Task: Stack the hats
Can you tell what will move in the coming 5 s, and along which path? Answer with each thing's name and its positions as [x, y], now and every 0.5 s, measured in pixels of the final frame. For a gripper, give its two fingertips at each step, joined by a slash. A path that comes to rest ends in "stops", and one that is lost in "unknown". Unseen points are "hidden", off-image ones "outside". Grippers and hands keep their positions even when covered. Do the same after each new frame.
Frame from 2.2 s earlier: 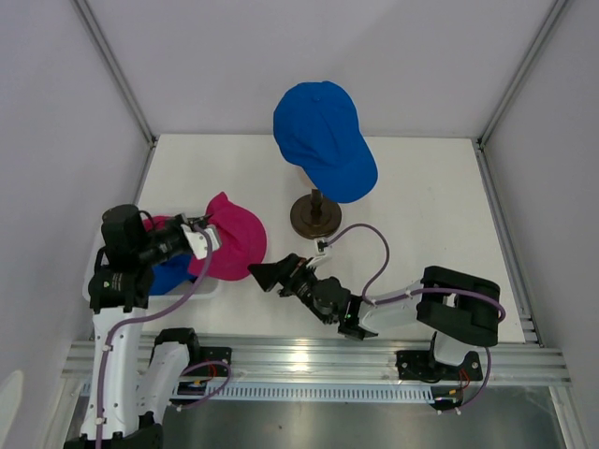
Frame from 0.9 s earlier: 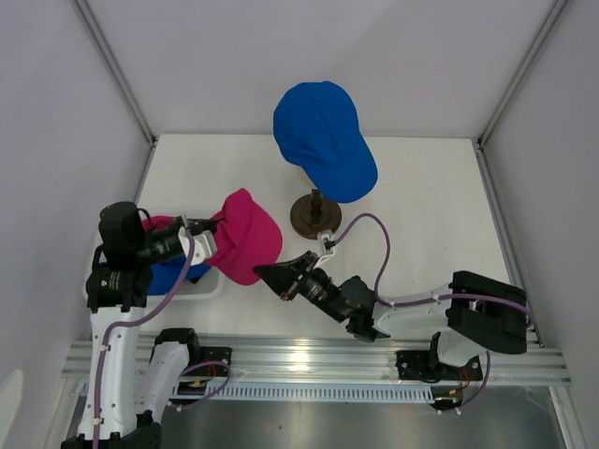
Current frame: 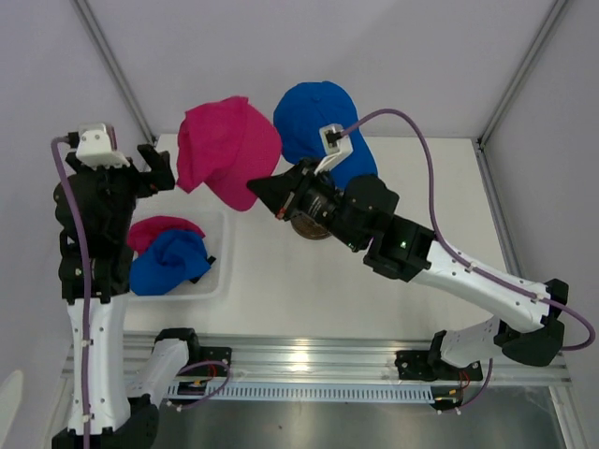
pink cap: [227, 152] [249, 67] [256, 89] [238, 84] [225, 82] [224, 91] [227, 93] [240, 76] [260, 44] [275, 83] [303, 98]
robot's left gripper: [123, 156]/[167, 152] [155, 157]/[189, 148] [177, 158]/[208, 152] [206, 174]/[225, 165] [195, 149]/[212, 136] [164, 116]/[197, 110] [153, 98]/[157, 98] [149, 107]/[192, 116] [162, 128]/[201, 135] [170, 136]/[206, 142] [173, 138]/[209, 144]
robot's right gripper: [250, 180]/[250, 180] [272, 96]/[272, 96] [268, 100]/[268, 100] [256, 95]/[256, 95] [238, 108]/[238, 108] [240, 109]/[240, 109] [244, 117]/[244, 117] [266, 76]/[266, 76] [277, 72]/[277, 72] [286, 99]/[286, 99] [326, 109]/[326, 109]

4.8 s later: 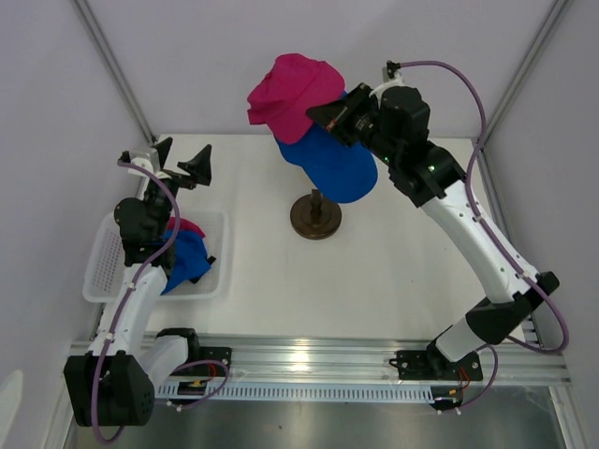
pink cap: [296, 96] [319, 103] [326, 120] [327, 131] [330, 133] [330, 132] [331, 130] [331, 126] [336, 130] [335, 136] [330, 136]
blue cap: [325, 140] [325, 142] [327, 144] [327, 144] [332, 140] [331, 136] [333, 134] [333, 133] [337, 134] [335, 136] [330, 136]
robot's left gripper: [172, 138]/[208, 144] [176, 139]/[210, 145] [179, 141]/[213, 147] [186, 143]/[217, 149] [193, 143]/[223, 151] [198, 145]/[226, 153] [200, 144]/[228, 153] [200, 144]/[229, 153] [202, 144]/[229, 154] [204, 147]/[231, 157] [220, 122]/[247, 135]
robot's right gripper: [309, 110]/[309, 110] [337, 125]/[337, 125] [348, 151]/[348, 151] [350, 166]/[350, 166] [357, 167]/[357, 167] [362, 162]/[362, 162] [363, 155]/[363, 155] [364, 149]/[364, 149] [374, 154]/[374, 154] [376, 165]/[376, 165] [374, 164]/[381, 176]

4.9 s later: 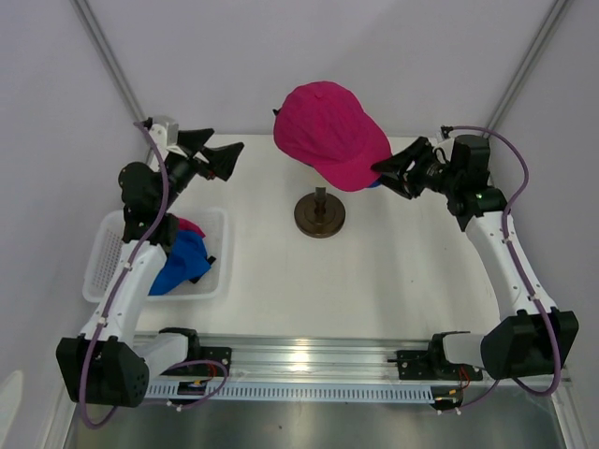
pink cap: [330, 136] [330, 135] [329, 132] [329, 131] [329, 128] [330, 124] stops
blue cap: [330, 136] [330, 135] [330, 132] [330, 131] [329, 128] [329, 125] [329, 123] hidden hidden hidden hidden
robot's left gripper: [214, 130]/[242, 142] [232, 106]/[256, 105] [251, 104]/[267, 94] [274, 107]/[281, 103] [271, 106]/[271, 106] [267, 108]/[267, 108] [266, 115]/[266, 115] [262, 119]/[262, 119] [222, 125]/[252, 119] [129, 200]/[159, 178] [156, 254]/[181, 239]
robot's right gripper: [373, 166]/[380, 178] [376, 158]/[379, 164] [378, 152]/[378, 154] [376, 153]/[378, 156] [378, 141]/[379, 142] [381, 128]/[381, 128] [386, 132]/[386, 132] [384, 134]/[384, 134] [394, 130]/[400, 142] [357, 182]/[372, 176] [310, 212]/[326, 205]

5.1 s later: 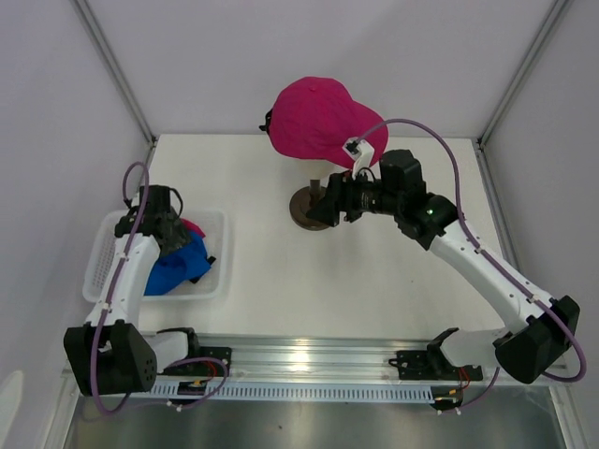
blue cap with black strap: [169, 262] [169, 262] [185, 229] [215, 201] [243, 210] [221, 220] [221, 220] [221, 220] [220, 219] [211, 210] [228, 223]
robot's left gripper: [157, 259]/[181, 245] [172, 253]/[172, 253] [165, 191]/[165, 191] [188, 173]/[188, 173] [215, 186]/[215, 186] [178, 193]/[178, 193] [170, 229]/[194, 215] [194, 215]/[216, 199] [207, 206]/[207, 206] [203, 175]/[203, 175] [222, 181]/[222, 181]
robot's right gripper: [306, 214]/[324, 205] [295, 208]/[312, 200] [255, 202]/[270, 195] [252, 193]/[269, 187] [258, 198]/[276, 193] [267, 206]/[287, 201] [256, 224]/[276, 218] [261, 223]/[283, 217] [269, 215]/[292, 210] [266, 215]/[288, 211] [269, 220]/[290, 220]

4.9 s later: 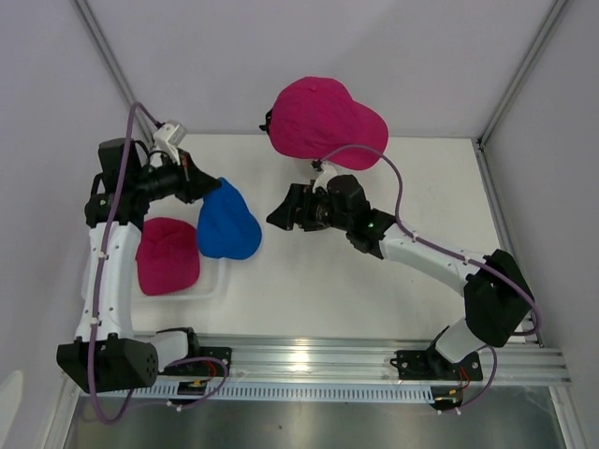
blue cap with black strap: [227, 222] [234, 231] [272, 251] [281, 255] [281, 255] [273, 245] [246, 221] [243, 220] [246, 229] [241, 221] [238, 225]
robot's left gripper: [220, 182]/[220, 182] [226, 178]/[226, 178] [217, 165]/[224, 170] [231, 212]/[254, 218] [254, 226]/[277, 234] [267, 230]/[272, 231] [259, 219]/[259, 219] [246, 212]/[246, 212] [240, 203]/[240, 203] [240, 199]/[240, 199] [245, 203]/[245, 203]
robot's right gripper: [268, 219]/[289, 218] [283, 236]/[303, 235] [273, 238]/[291, 233] [338, 230]/[362, 230] [347, 240]/[373, 244] [346, 241]/[372, 245] [336, 242]/[359, 248] [311, 253]/[328, 258] [286, 249]/[296, 255] [266, 250]/[274, 260] [259, 238]/[264, 248]

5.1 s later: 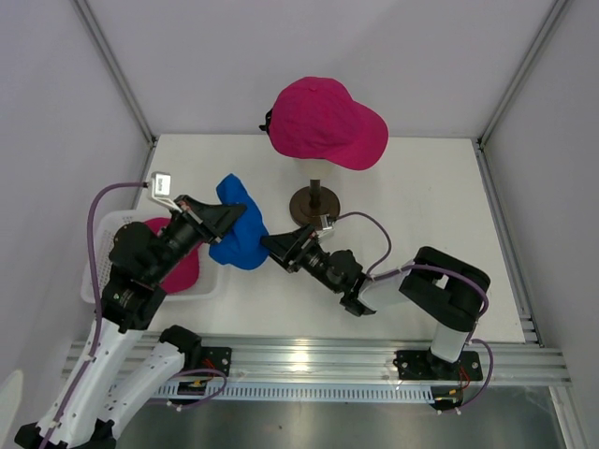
blue cap with black strap: [238, 225] [232, 233] [245, 226] [234, 185] [226, 106] [273, 69] [305, 76] [322, 79] [319, 104] [326, 108] [324, 112]
robot's left gripper: [245, 204]/[245, 204] [237, 210]/[237, 210] [225, 210]/[230, 210] [145, 194]/[184, 186] [133, 184]/[173, 173] [144, 176]/[182, 167] [151, 173]/[188, 165] [157, 173]/[193, 165] [163, 175]/[198, 167] [167, 175]/[201, 168] [178, 157]/[210, 150]
robot's right gripper: [259, 237]/[264, 247] [269, 242]/[270, 243] [282, 238]/[282, 238] [277, 194]/[277, 194] [265, 112]/[265, 112] [301, 72]/[301, 72] [352, 81]/[352, 81] [378, 87]/[378, 87] [373, 110]/[373, 110] [392, 116]/[392, 116] [385, 130]/[385, 130]

